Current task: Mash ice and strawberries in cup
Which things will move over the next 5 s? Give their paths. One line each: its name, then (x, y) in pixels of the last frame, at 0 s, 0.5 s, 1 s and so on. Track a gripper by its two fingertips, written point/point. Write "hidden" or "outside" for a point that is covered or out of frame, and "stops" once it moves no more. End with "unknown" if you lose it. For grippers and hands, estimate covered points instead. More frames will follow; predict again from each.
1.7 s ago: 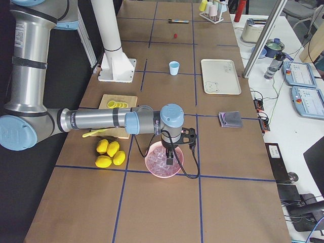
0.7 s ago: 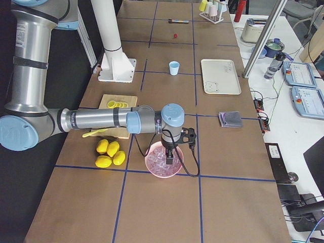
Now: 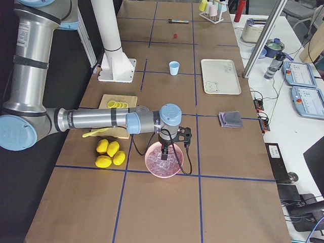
clear ice cube: (156, 164) (156, 164) (156, 164) (156, 164) (157, 160) (158, 156) (164, 126) (170, 95) (172, 77) (173, 64) hidden
robot's right gripper: (166, 139)/(162, 154) (163, 145)/(157, 159) (161, 150)/(156, 163) (160, 151)/(155, 163) (160, 152)/(157, 160) (162, 149)/(161, 153) (168, 127)/(167, 131) (174, 90)/(172, 93) (177, 63)/(175, 66) (176, 58)/(174, 61) (175, 59)/(173, 62)

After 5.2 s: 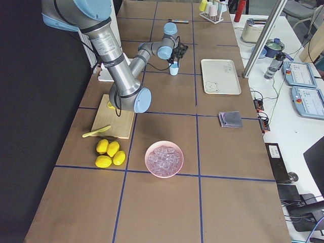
clear ice cube: (169, 162) (169, 162) (169, 162) (169, 162) (169, 162) (169, 162) (169, 162) (169, 162) (169, 160) (172, 148) (174, 135)
robot's right gripper: (176, 58)/(172, 63) (178, 58)/(172, 67) (180, 83)/(175, 95) (170, 122)/(168, 136) (166, 139)/(166, 154) (167, 148)/(168, 164) (167, 146)/(168, 161) (166, 146)/(168, 160) (166, 148)/(168, 161) (168, 152)/(168, 156) (173, 129)/(173, 134)

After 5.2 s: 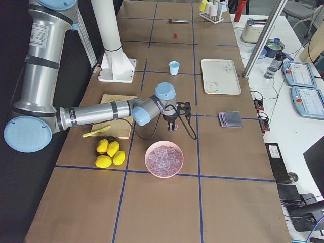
clear ice cube: (174, 128) (174, 91) (174, 64) (175, 58) hidden hidden hidden hidden hidden hidden hidden
robot's right gripper: (174, 115)/(174, 119) (175, 78)/(174, 82) (174, 59)/(172, 62) (175, 56)/(174, 59) (175, 54)/(171, 62) (180, 64)/(174, 74) (175, 97)/(171, 109) (165, 133)/(163, 147) (161, 152)/(159, 167) (163, 155)/(159, 169) (164, 157)/(160, 171)

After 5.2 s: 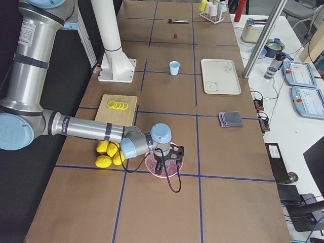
clear ice cube: (159, 170) (159, 170) (164, 148) (171, 113) (173, 80) (173, 68) (172, 63) hidden hidden hidden hidden
robot's left gripper: outside outside outside outside outside outside outside outside (176, 1)/(175, 3) (176, 19)/(175, 23) (176, 29)/(175, 34)
robot's right gripper: (164, 158)/(160, 171) (163, 163)/(161, 168) (165, 152)/(164, 157) (177, 110)/(175, 114) (177, 72)/(175, 76) (176, 59)/(174, 61) (175, 59)/(173, 61) (178, 56)/(171, 63) (181, 64)/(173, 73) (181, 81)/(174, 92) (181, 84)/(175, 95)

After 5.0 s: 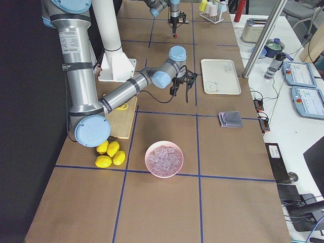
robot's left gripper: (176, 29)/(175, 34) (176, 30)/(175, 36) (176, 31)/(175, 36) (176, 33)/(176, 36) (180, 39)/(180, 40) (174, 53)/(175, 54) (172, 57)/(172, 57) (174, 57)/(175, 58) (176, 58)/(176, 59) (176, 53)/(178, 56) (180, 37)/(179, 41)

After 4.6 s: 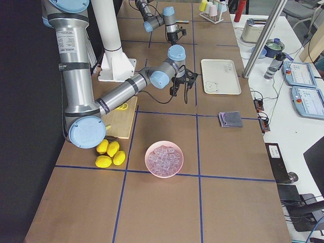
metal muddler with black tip: (178, 21) (178, 21) (178, 21) (178, 21) (178, 21) (178, 21) (178, 21) (178, 21) (179, 22) (178, 24) (174, 31)
robot's left gripper: (177, 51)/(177, 53) (181, 33)/(180, 36) (186, 16)/(184, 21) (186, 14)/(185, 19) (185, 15)/(185, 20) (184, 16)/(184, 21) (184, 17)/(183, 21) (183, 17)/(183, 21) (183, 20)/(183, 22) (184, 22)/(184, 23) (187, 27)/(186, 27)
robot's right gripper: (182, 84)/(175, 96) (183, 86)/(176, 97) (186, 92)/(179, 104) (186, 93)/(180, 105) (186, 92)/(180, 105) (186, 93)/(180, 105) (186, 93)/(180, 105) (186, 93)/(180, 105) (185, 92)/(179, 104) stops

